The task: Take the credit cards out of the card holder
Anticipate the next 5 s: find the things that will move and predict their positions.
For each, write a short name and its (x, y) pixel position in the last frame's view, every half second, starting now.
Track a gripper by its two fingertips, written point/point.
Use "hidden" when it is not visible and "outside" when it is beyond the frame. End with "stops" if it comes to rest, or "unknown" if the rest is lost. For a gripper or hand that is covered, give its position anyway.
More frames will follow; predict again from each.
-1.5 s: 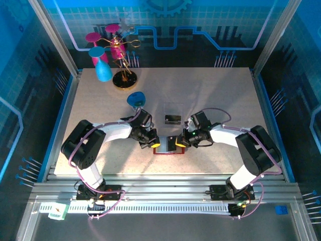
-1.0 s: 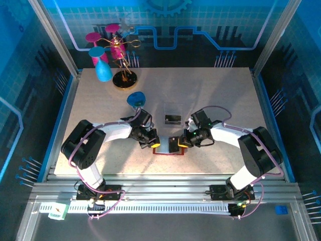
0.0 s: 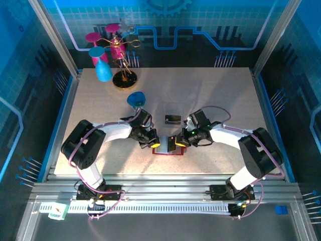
black credit card: (172, 144) (172, 142) (172, 140) (172, 138) (176, 126) (177, 130) (174, 120) stops
robot's left gripper: (159, 145)/(159, 145) (159, 145)/(159, 145) (157, 147)/(157, 147) (157, 143)/(159, 143) (156, 137)/(158, 136) (151, 136)/(153, 135) (149, 135)/(151, 133) stops
robot's right gripper: (176, 143)/(176, 143) (175, 143)/(175, 143) (175, 144)/(175, 144) (175, 138)/(175, 138) (178, 126)/(178, 126) (180, 129)/(180, 129) (176, 118)/(176, 118) (176, 115)/(176, 115) (175, 114)/(175, 114) (175, 116)/(175, 116) (176, 115)/(177, 112)

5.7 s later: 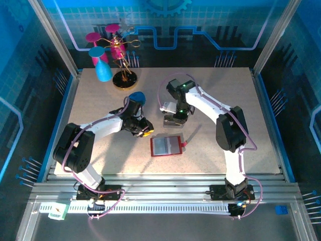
robot's left gripper: (150, 133)/(153, 131) (151, 135)/(154, 133) (151, 140)/(156, 136) (153, 139)/(158, 136) (152, 139)/(157, 136) (152, 144)/(153, 143) stops
robot's right gripper: (179, 122)/(180, 119) (175, 132)/(177, 129) (169, 135)/(172, 134) (165, 137)/(167, 137) (162, 139)/(165, 141) (163, 141)/(165, 142) (163, 143)/(165, 144) (163, 144)/(166, 146) (164, 145)/(167, 146) (162, 142)/(165, 143) (162, 145)/(165, 146)

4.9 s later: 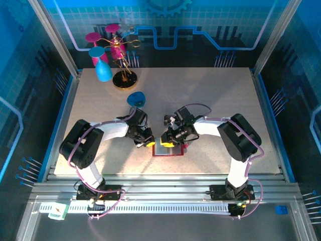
robot's left gripper: (153, 144)/(154, 144) (153, 144)/(154, 144) (153, 144)/(153, 144) (152, 139)/(157, 136) (156, 139)/(160, 136) (158, 141)/(161, 139) (157, 143)/(161, 140) (157, 143)/(160, 141) (158, 147)/(161, 145) (160, 145)/(162, 144) (161, 143)/(166, 140)
robot's right gripper: (161, 144)/(164, 145) (164, 146)/(167, 147) (164, 146)/(167, 147) (164, 145)/(167, 147) (164, 145)/(167, 147) (165, 145)/(167, 147) (165, 145)/(167, 147) (165, 145)/(167, 147) (165, 145)/(167, 147) (165, 142)/(168, 143) (175, 135)/(178, 136)

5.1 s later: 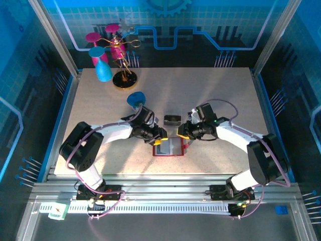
robot's left gripper: (163, 142)/(167, 139) (169, 142)/(176, 139) (172, 144)/(179, 140) (174, 145)/(182, 142) (174, 145)/(182, 142) (173, 143)/(181, 140) (165, 145)/(173, 141) (157, 148)/(165, 143) (155, 149)/(161, 145) (158, 146)/(161, 144) (158, 148)/(160, 147)
robot's right gripper: (177, 134)/(180, 135) (182, 135)/(185, 136) (184, 133)/(188, 135) (187, 133)/(190, 135) (187, 134)/(191, 136) (186, 134)/(190, 136) (182, 137)/(186, 139) (173, 137)/(176, 139) (167, 139)/(170, 140) (166, 141)/(169, 142) (165, 144)/(168, 145)

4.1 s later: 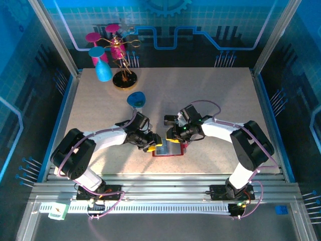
robot's left gripper: (155, 148)/(161, 145) (158, 146)/(161, 145) (158, 148)/(159, 147) (157, 149)/(159, 149) (157, 149)/(158, 149) (157, 150)/(159, 149) (157, 150)/(159, 148) (155, 149)/(158, 147) (153, 147)/(155, 147) (156, 146)/(157, 146) (157, 146)/(157, 146)
robot's right gripper: (167, 139)/(170, 140) (166, 141)/(169, 142) (165, 144)/(168, 145) (165, 145)/(168, 147) (164, 146)/(167, 147) (165, 147)/(167, 148) (167, 147)/(170, 148) (168, 149)/(171, 150) (167, 147)/(170, 148) (164, 144)/(167, 145) (163, 145)/(166, 146)

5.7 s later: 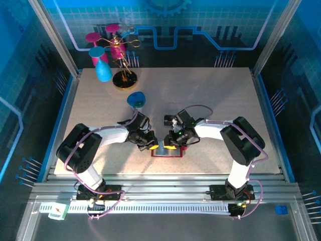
blue credit card: (161, 147) (161, 147) (161, 147) (161, 147) (161, 147) (162, 147) (163, 147) (165, 147) (169, 146) (172, 145) (174, 144)
robot's right gripper: (165, 146)/(167, 147) (165, 146)/(168, 147) (165, 144)/(168, 145) (167, 146)/(170, 147) (167, 147)/(169, 148) (167, 146)/(169, 147) (168, 146)/(169, 147) (170, 146)/(170, 146) (174, 146)/(175, 146) (178, 144)/(178, 144) (178, 140)/(178, 140)

